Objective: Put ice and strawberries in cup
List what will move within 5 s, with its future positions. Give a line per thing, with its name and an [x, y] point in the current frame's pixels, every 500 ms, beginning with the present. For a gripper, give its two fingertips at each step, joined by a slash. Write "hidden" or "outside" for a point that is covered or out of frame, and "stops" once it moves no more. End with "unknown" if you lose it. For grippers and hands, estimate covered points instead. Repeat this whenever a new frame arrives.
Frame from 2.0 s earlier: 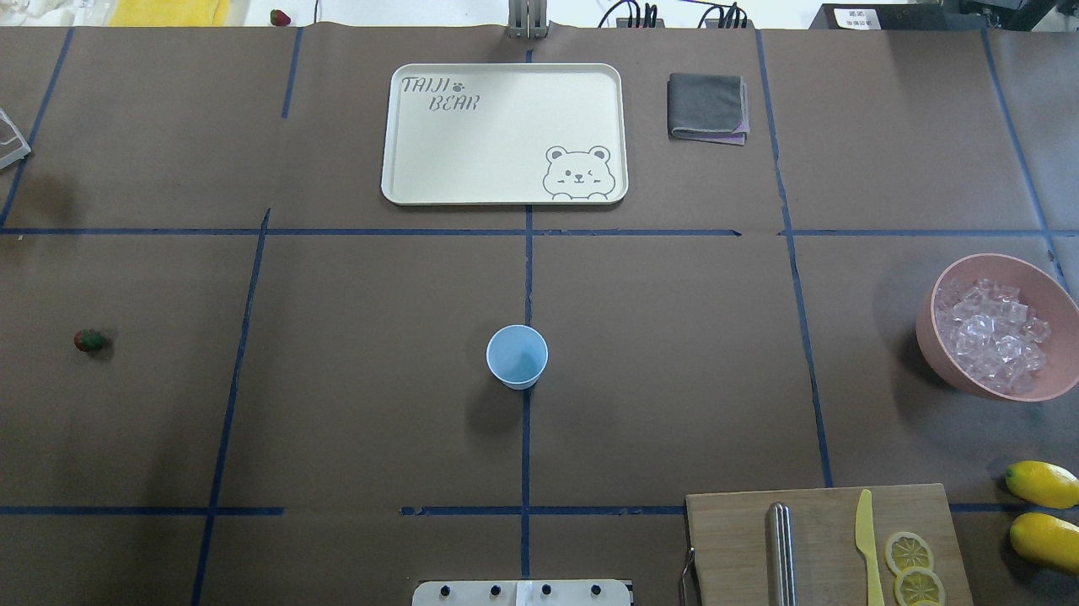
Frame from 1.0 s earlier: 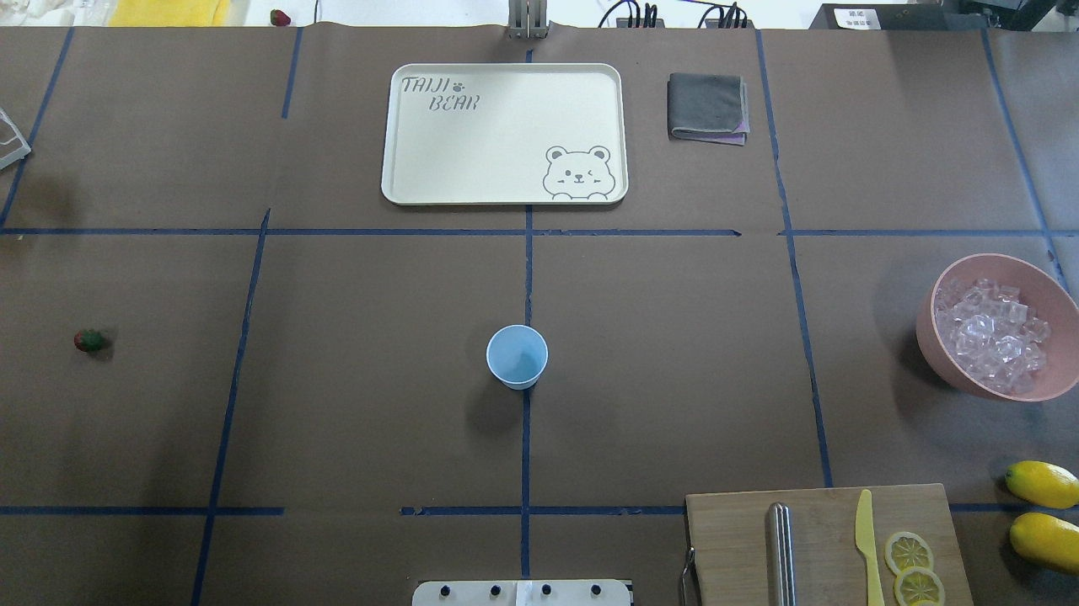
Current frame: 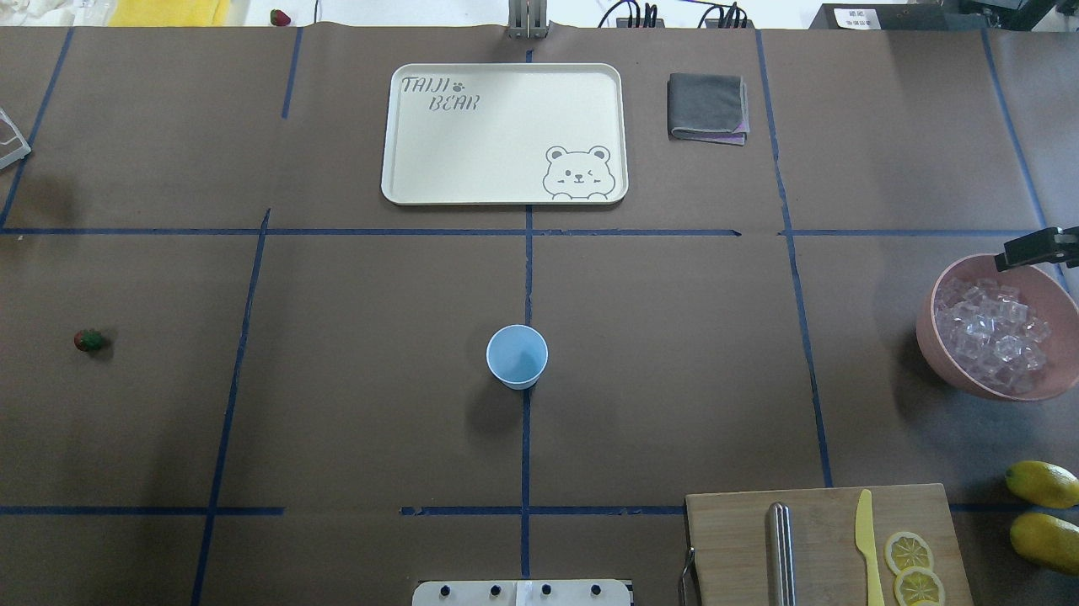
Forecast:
clear ice cube: [1006, 318] [1006, 318] [1006, 318] [1006, 318] [1006, 318] [1006, 318] [1005, 310] [1000, 284] [912, 259] [772, 268] [623, 300]
robot's right gripper: [999, 264]/[1063, 261] [981, 286]/[1043, 288] [998, 302]/[1057, 306] [995, 304]/[1051, 307] [990, 309]/[1044, 312] [993, 313]/[1036, 314] [1002, 310]/[1020, 310] [998, 277]/[1016, 276] [900, 250]/[917, 247] [760, 263]/[777, 258] [588, 288]/[608, 285]

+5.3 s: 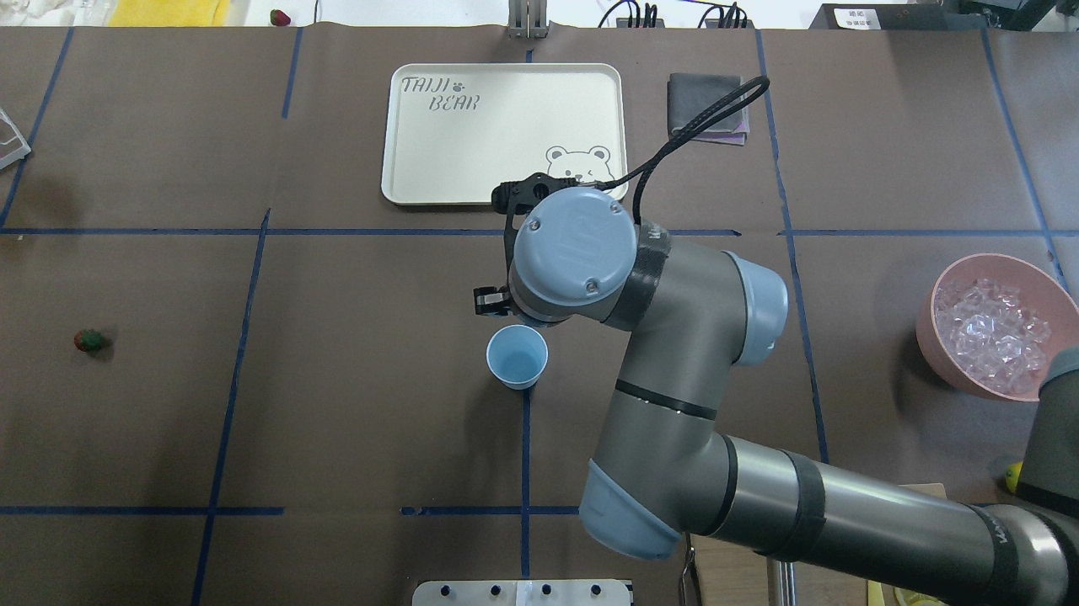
clear ice cube: [533, 320] [518, 344] [516, 349] [513, 356] stops
robot's right gripper: [522, 308]/[543, 306] [515, 338]/[535, 335] [512, 341]/[532, 339] [497, 343]/[546, 336] [495, 329]/[566, 321] [590, 268]/[657, 252] [755, 236]/[813, 209] [938, 252]/[991, 229] [989, 276]/[1048, 259] [970, 302]/[1028, 284] [957, 321]/[1013, 302]

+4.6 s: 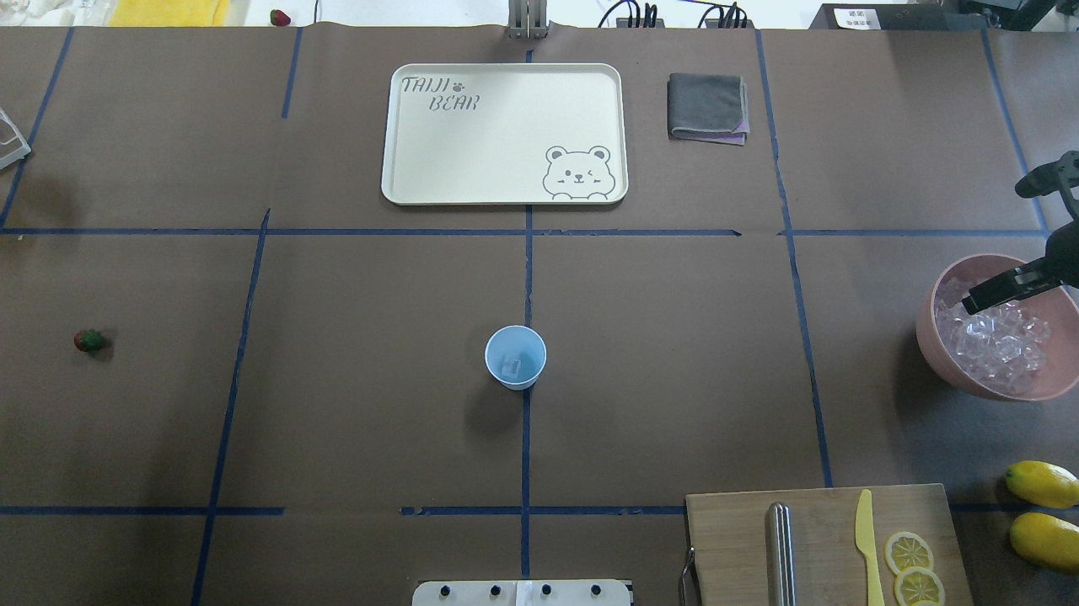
clear ice cube: [969, 338] [969, 338] [969, 338] [969, 338] [971, 335] [975, 325] [979, 315] [969, 293] [791, 282] [619, 325] [521, 347]
robot's right gripper: [968, 307]/[1025, 289] [955, 324]/[1010, 304] [958, 330]/[1010, 311] [960, 334]/[1007, 316] [961, 336]/[1001, 320] [969, 334]/[989, 326] [974, 313]/[994, 305] [938, 265]/[960, 260] [779, 273]/[801, 270] [601, 321]/[626, 320] [506, 347]/[531, 348]

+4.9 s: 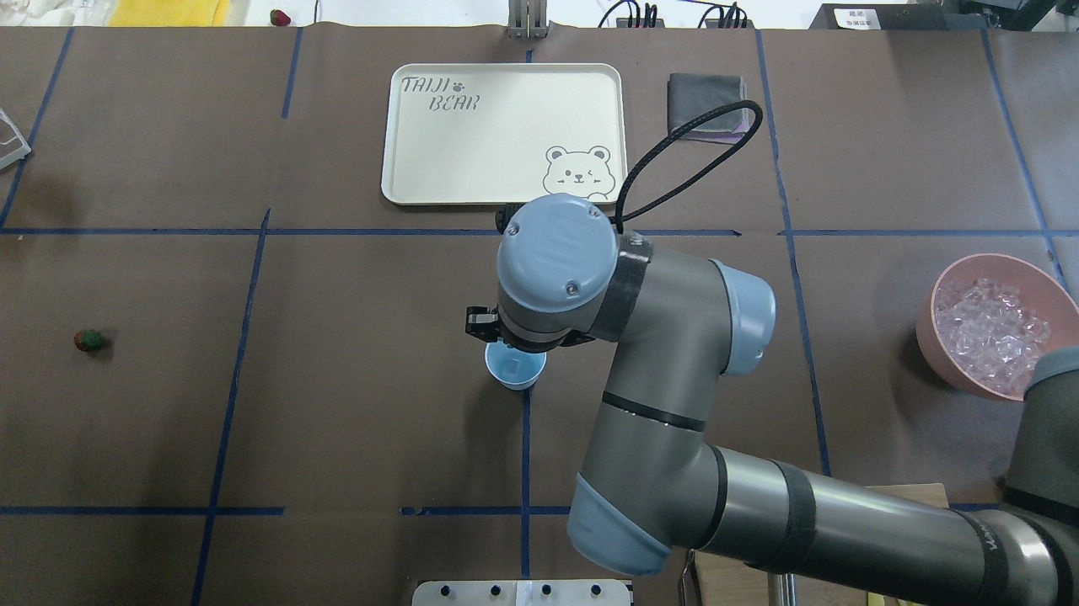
robot's right gripper: [516, 339]/[541, 341] [502, 356]/[527, 357] [481, 350]/[549, 352] [565, 324]/[635, 316] [734, 295]/[800, 277] [916, 307]/[976, 283] [983, 323]/[1045, 301] [982, 323]/[1037, 303] [990, 331]/[1041, 315] [990, 344]/[1038, 328] [986, 351]/[1029, 336]

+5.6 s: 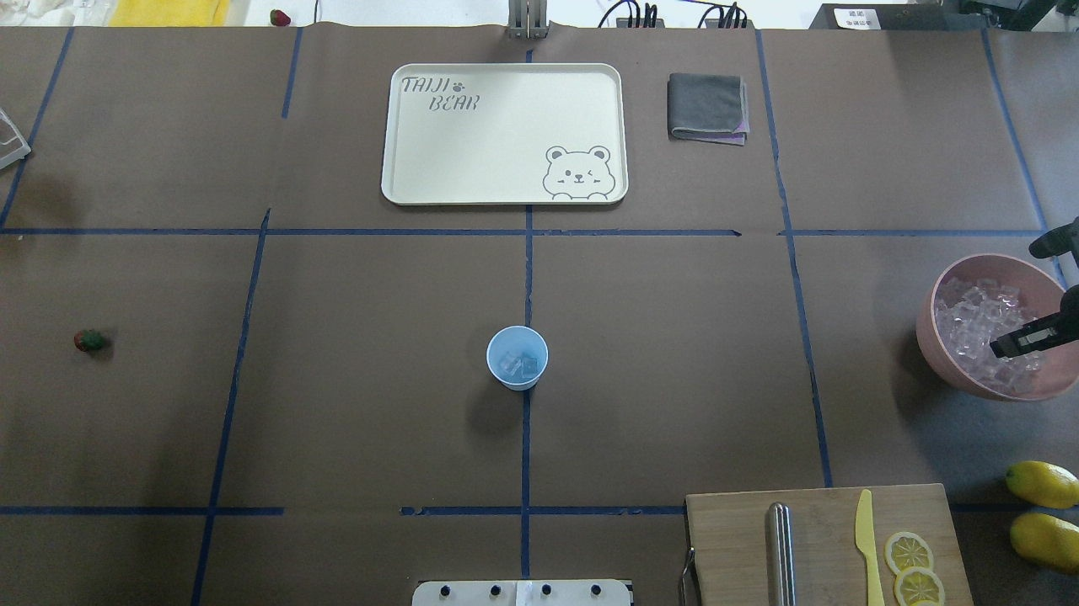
clear ice cube: [998, 357] [972, 322] [875, 258] [744, 271] [613, 284] [510, 319] [511, 349] [513, 359] stops
robot's right gripper: [995, 347]/[1015, 340] [975, 313]/[995, 306] [855, 250]/[877, 246] [685, 263]/[709, 259] [553, 285]/[578, 282] [492, 326]/[516, 324] [503, 347]/[527, 344] [495, 349]/[538, 343] [511, 323]/[581, 315] [695, 220]/[764, 205] [942, 175]/[1005, 147]

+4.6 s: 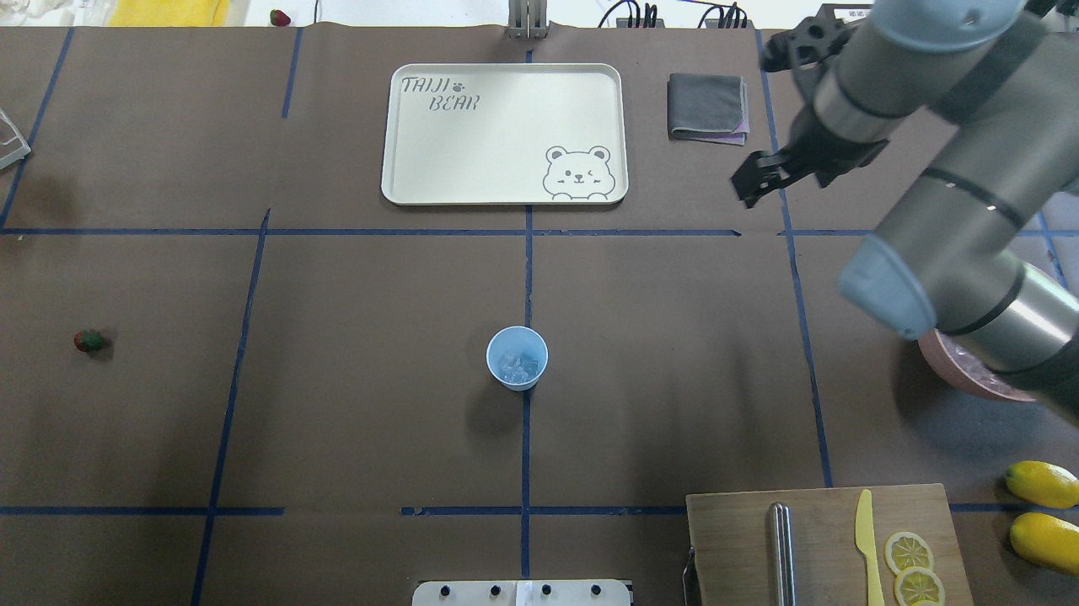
robot's left gripper: outside outside outside outside outside outside/[27, 275] [25, 302]/[83, 310] [53, 317]/[110, 323] [60, 324]/[117, 331] [56, 337]/[110, 344] [60, 346]/[102, 352]
robot's right gripper: [743, 203]/[811, 185] [996, 178]/[1057, 149] outside outside stops

